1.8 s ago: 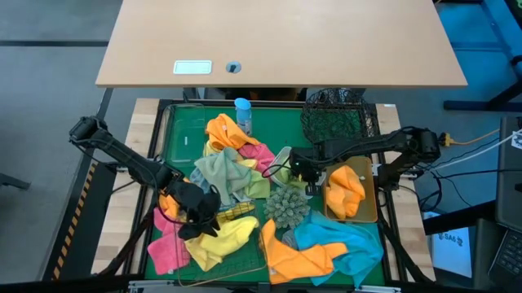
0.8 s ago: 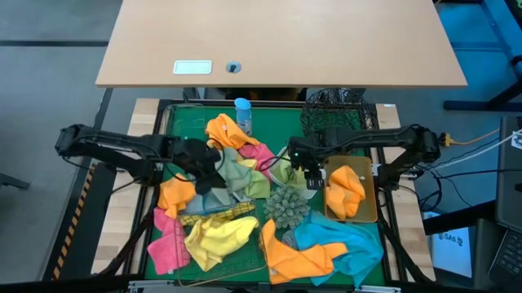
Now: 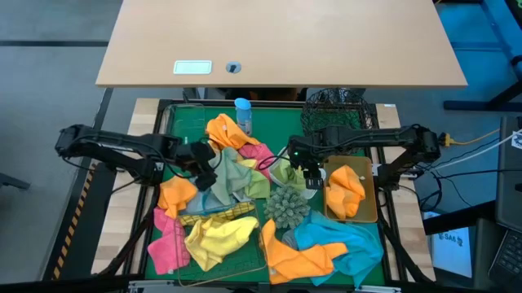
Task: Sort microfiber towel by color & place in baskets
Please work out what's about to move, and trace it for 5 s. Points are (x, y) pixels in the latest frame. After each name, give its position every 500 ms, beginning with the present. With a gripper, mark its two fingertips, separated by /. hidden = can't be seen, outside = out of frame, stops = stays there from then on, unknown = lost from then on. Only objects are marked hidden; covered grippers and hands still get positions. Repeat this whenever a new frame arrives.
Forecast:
sage green towel: (223, 173) (224, 174) (227, 174) (233, 172) (240, 175) (244, 177) (250, 174) (270, 159) (299, 143) (306, 145) (298, 157)
robot's left gripper: (214, 172)/(217, 177) (215, 175)/(218, 181) (226, 175)/(226, 175) (241, 165)/(242, 165) (248, 160)/(248, 160) stops
robot's right gripper: (304, 177)/(304, 168) (304, 177)/(304, 168) (303, 176)/(302, 167) (268, 160)/(267, 150) (253, 160)/(252, 149) (248, 165)/(246, 157) (256, 159)/(256, 159) (286, 132)/(286, 131) (314, 114)/(314, 113) (317, 129)/(317, 128) (296, 157)/(297, 156)

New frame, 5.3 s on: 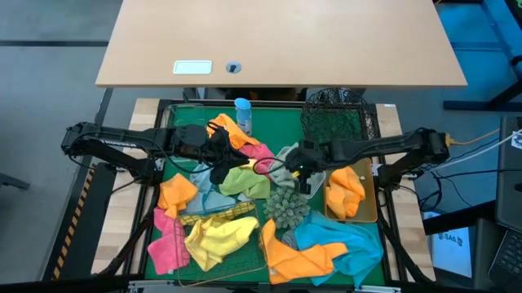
robot's right gripper: (291, 171)/(291, 170) (296, 180)/(296, 179) (295, 186)/(295, 180) (294, 184)/(295, 172) (293, 161)/(293, 149) (293, 153)/(293, 142) (294, 159)/(293, 148) (297, 156)/(296, 153) (293, 152)/(293, 151) (288, 174)/(288, 173) (289, 180)/(289, 179)

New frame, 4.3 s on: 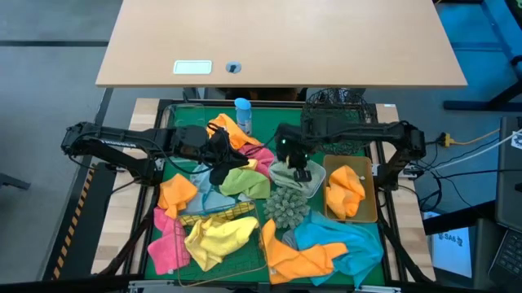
lime green towel: (247, 183) (247, 183) (247, 183) (247, 183) (247, 183) (247, 183) (247, 183) (250, 183) (254, 184) (263, 181) (264, 180)
robot's left gripper: (248, 161)/(248, 164) (247, 167)/(247, 171) (247, 167)/(247, 171) (247, 167)/(247, 171) (241, 172)/(241, 176) (243, 177)/(244, 183) (243, 175)/(244, 182) (244, 182)/(244, 182) (258, 179)/(258, 179) (266, 171)/(266, 171) (266, 167)/(266, 167)
robot's right gripper: (289, 169)/(288, 168) (288, 178)/(288, 177) (288, 179)/(288, 178) (288, 178)/(287, 174) (290, 178)/(287, 167) (285, 176)/(283, 164) (286, 176)/(283, 164) (284, 177)/(282, 166) (273, 181)/(270, 169) (266, 178)/(263, 166) (266, 178)/(263, 166)

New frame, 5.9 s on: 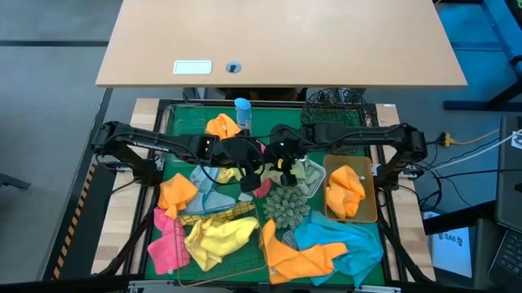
lime green towel: (277, 170) (299, 164) (306, 160) (297, 167) (297, 170) (298, 171) stops
robot's left gripper: (269, 159)/(269, 162) (268, 158)/(269, 163) (268, 159)/(269, 164) (268, 161)/(269, 166) (268, 161)/(269, 166) (268, 161)/(269, 166) (262, 161)/(263, 166) (254, 164)/(255, 169) stops
robot's right gripper: (269, 170)/(269, 168) (298, 160)/(298, 160) (307, 154)/(307, 154) (284, 165)/(284, 164) (288, 173)/(288, 173) (287, 173)/(287, 172) (287, 181)/(288, 170) (291, 177)/(292, 166) (293, 177)/(295, 165) (292, 178)/(294, 166) (295, 188)/(296, 178)

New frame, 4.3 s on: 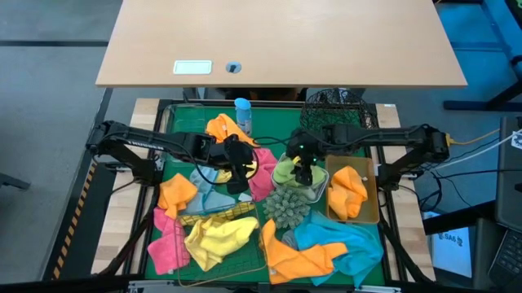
yellow towel: (231, 164) (231, 164) (231, 164) (231, 164) (232, 165) (233, 166) (233, 167) (234, 166) (239, 164) (254, 169) (236, 200)
robot's left gripper: (252, 165)/(253, 170) (252, 165)/(253, 170) (252, 165)/(253, 170) (252, 164)/(253, 170) (249, 160)/(251, 168) (244, 162)/(246, 169) (246, 164)/(248, 171) (246, 162)/(247, 168) (257, 159)/(257, 159) (253, 149)/(253, 149) (232, 173)/(232, 173)
robot's right gripper: (291, 173)/(292, 162) (293, 186)/(294, 175) (294, 188)/(295, 177) (296, 183)/(297, 171) (297, 178)/(298, 166) stops

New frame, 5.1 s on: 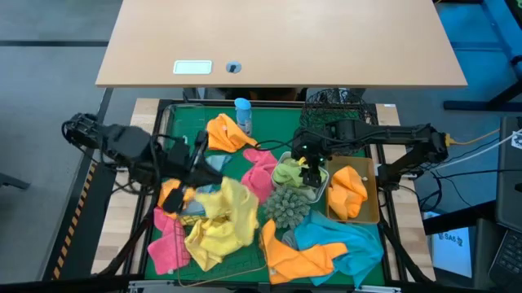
yellow towel: (231, 207) (217, 231) (215, 241) stops
robot's left gripper: (227, 183)/(227, 183) (205, 224)/(205, 224) (216, 236)/(216, 236) (221, 231)/(221, 231) (222, 228)/(223, 232) (222, 229)/(223, 236) (224, 230)/(224, 237) (223, 231)/(224, 238) (220, 236)/(220, 243) (223, 235)/(222, 242) (226, 230)/(226, 237)
robot's right gripper: (300, 176)/(301, 164) (300, 176)/(301, 164) (300, 176)/(301, 164) (307, 192)/(306, 179) (322, 216)/(318, 202) (325, 234)/(321, 220) (323, 230)/(320, 217) (323, 229)/(321, 216) (321, 224)/(321, 223) (317, 227)/(317, 227) (308, 192)/(308, 192)

